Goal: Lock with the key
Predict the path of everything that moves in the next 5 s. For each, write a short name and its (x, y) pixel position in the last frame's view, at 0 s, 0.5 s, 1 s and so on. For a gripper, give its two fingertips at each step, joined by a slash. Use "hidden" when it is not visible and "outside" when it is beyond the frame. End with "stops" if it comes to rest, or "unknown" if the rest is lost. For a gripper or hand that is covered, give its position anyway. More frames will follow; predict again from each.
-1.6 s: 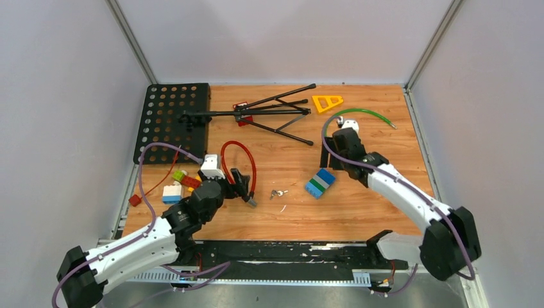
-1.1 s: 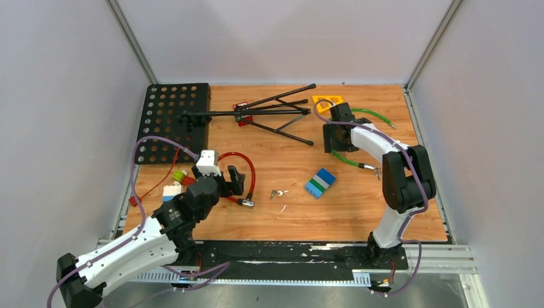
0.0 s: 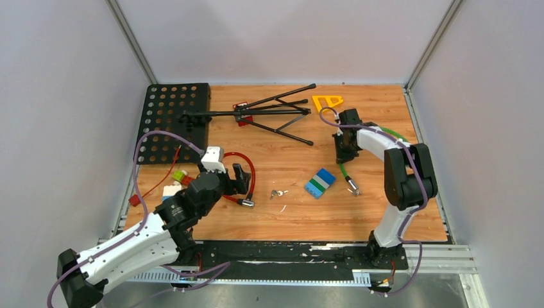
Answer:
green cable lock: (366, 151) (338, 153) (311, 155) (303, 156) (300, 157) (302, 157) (305, 156) (311, 155) (317, 156) (321, 157) (324, 157)
small keys of the green lock: (353, 193) (338, 197) (324, 201) (309, 205) (290, 206) (284, 202) (281, 200) (282, 197) (285, 196) (288, 196) (290, 196)
blue, grey and green brick stack: (320, 183) (319, 184) (318, 185) (318, 185) (317, 188) (314, 190) stops
robot's left gripper: (227, 172)/(249, 174) (258, 156)/(277, 161) (278, 153)/(292, 157) (285, 159)/(289, 160) (289, 165)/(290, 165) (287, 169)/(288, 170) (289, 174)/(289, 175) (279, 158)/(288, 173) (285, 172)/(291, 183) (284, 173)/(291, 185) (287, 176)/(294, 189)
robot's right gripper: (340, 161)/(341, 161) (326, 151)/(328, 150) (302, 175)/(304, 173) (286, 179)/(288, 178) (286, 179)/(292, 171) (301, 149)/(314, 148) (288, 149)/(291, 151) (296, 144)/(298, 145) (306, 143)/(307, 144) (312, 145)/(313, 147) (316, 145)/(317, 146)

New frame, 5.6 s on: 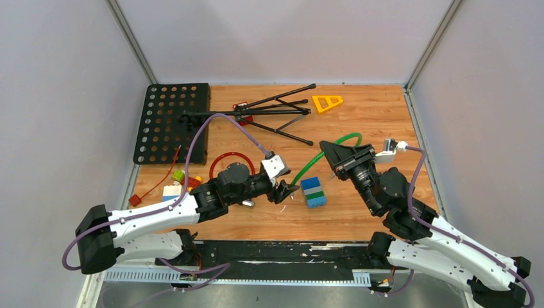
green cable lock: (328, 157) (328, 158) (327, 158) (322, 155) (311, 148) (302, 126) (299, 130) (294, 141) (281, 151) (261, 165) (250, 173)
small keys of the green lock: (292, 197) (292, 198) (291, 197) (288, 191) (283, 179) (272, 166) (269, 168) (274, 178) (277, 181) (274, 180) (270, 180)
robot's left gripper: (291, 172)/(299, 186) (293, 173)/(301, 188) (296, 178)/(300, 184) (297, 178)/(297, 178) (288, 163)/(288, 163) (269, 146)/(269, 146) (269, 154)/(269, 154) (263, 162)/(263, 162) (250, 179)/(250, 179) (247, 180)/(247, 180) (243, 179)/(243, 179)
robot's right gripper: (321, 143)/(322, 145) (319, 145)/(320, 147) (318, 145)/(319, 147) (320, 144)/(322, 148) (317, 149)/(328, 146) (324, 155)/(340, 151) (314, 147)/(329, 144) (316, 144)/(319, 143) (308, 125)/(310, 123) (275, 145)/(278, 142) (268, 144)/(271, 141)

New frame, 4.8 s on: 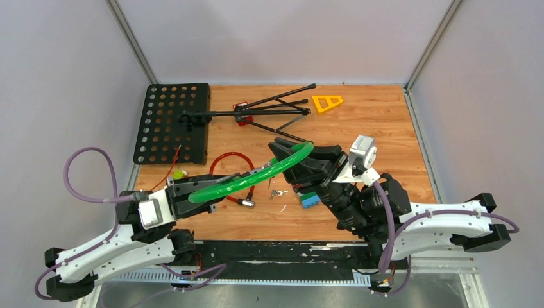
green cable lock: (252, 173) (246, 174) (243, 174) (244, 171) (244, 169) (252, 167) (258, 165) (254, 153) (250, 154) (235, 160) (236, 165)
robot's left gripper: (243, 180)/(243, 180) (243, 179)/(243, 179) (242, 178)/(242, 178) (243, 176)/(243, 176) (242, 174)/(242, 174) (244, 172)/(244, 172) (249, 169)/(249, 169) (245, 163)/(245, 163) (242, 164)/(242, 164) (234, 167)/(234, 167) (234, 170)/(234, 170)
robot's right gripper: (270, 143)/(273, 140) (262, 147)/(265, 144) (256, 150)/(259, 147) (254, 152)/(257, 149) (254, 152)/(258, 148) (253, 159)/(263, 150) (252, 171)/(270, 153) (257, 178)/(274, 158) (266, 186)/(283, 161) (261, 199)/(270, 177) (260, 189)/(269, 172)

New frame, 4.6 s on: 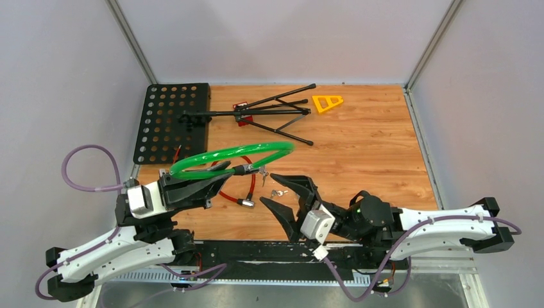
green cable lock: (233, 161) (236, 165) (240, 170) (243, 172) (243, 167) (245, 171) (243, 171) (246, 181) (246, 186) stops
small keys of the green lock: (264, 177) hidden hidden hidden hidden (270, 180) (270, 182) (272, 189) stops
robot's left gripper: (234, 167)/(234, 167) (235, 170)/(235, 170) (238, 173)/(238, 173) (240, 174)/(240, 174) (241, 174)/(241, 174) (242, 174)/(242, 174) (240, 174)/(240, 174) (243, 179)/(243, 179) stops
robot's right gripper: (260, 199)/(269, 177) (260, 187)/(268, 171) (257, 183)/(263, 171) (259, 180)/(263, 172) (262, 177)/(264, 173) (264, 185)/(272, 168) (288, 178)/(297, 158) (279, 183)/(281, 162) (274, 192)/(274, 172) (272, 187)/(272, 169) (268, 184)/(268, 173)

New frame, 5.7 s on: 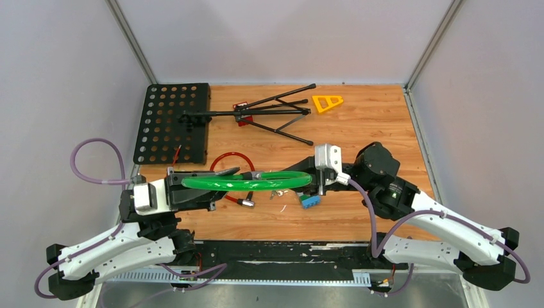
green cable lock: (246, 181) (245, 174) (244, 167) (241, 166) (241, 167) (246, 164) (257, 160) (260, 160) (241, 168) (245, 167) (245, 171)
robot's left gripper: (242, 175)/(242, 175) (241, 171)/(241, 171) (240, 168)/(240, 168) (238, 166)/(238, 166) (238, 165)/(238, 165) (239, 161)/(239, 161) (245, 158)/(245, 158) (247, 159)/(247, 159) (237, 162)/(237, 162) (239, 163)/(239, 163) (242, 165)/(242, 165)
robot's right gripper: (266, 178)/(266, 175) (265, 171)/(266, 168) (263, 169)/(263, 167) (261, 166)/(262, 162) (261, 165)/(262, 163) (263, 163)/(263, 161) (265, 162)/(266, 160) (267, 164)/(268, 162) (272, 172)/(278, 158) (268, 187)/(275, 156) (266, 171)/(267, 167)

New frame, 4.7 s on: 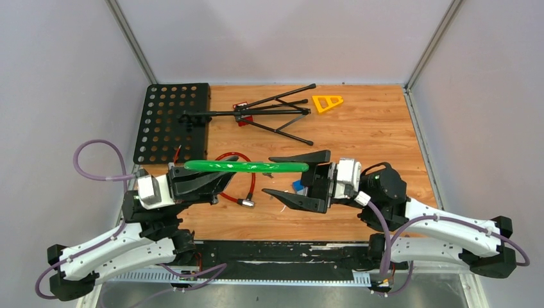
green cable lock: (246, 167) (251, 171) (261, 170) (257, 167) (258, 166) (259, 166) (258, 165) (255, 164) (267, 165) (281, 165) (286, 155)
small keys of the green lock: (268, 174) (273, 181) (279, 180) hidden (271, 176) (271, 175) hidden hidden hidden (272, 167) (273, 166)
robot's left gripper: (241, 163)/(241, 163) (244, 166)/(244, 166) (254, 167)/(254, 167) (249, 161)/(249, 161) (249, 162)/(249, 162) (250, 163)/(250, 163) (249, 163)/(249, 163) (248, 162)/(248, 162) (248, 161)/(248, 161) (260, 158)/(260, 158) (263, 154)/(263, 154)
robot's right gripper: (262, 187)/(268, 159) (269, 170)/(270, 165) (279, 171)/(280, 166) (269, 165)/(271, 161) (271, 179)/(279, 157) (264, 178)/(269, 161) (264, 167)/(266, 161) (263, 167)/(267, 159) (263, 168)/(264, 166) (269, 163)/(270, 162) (272, 159)/(273, 157)

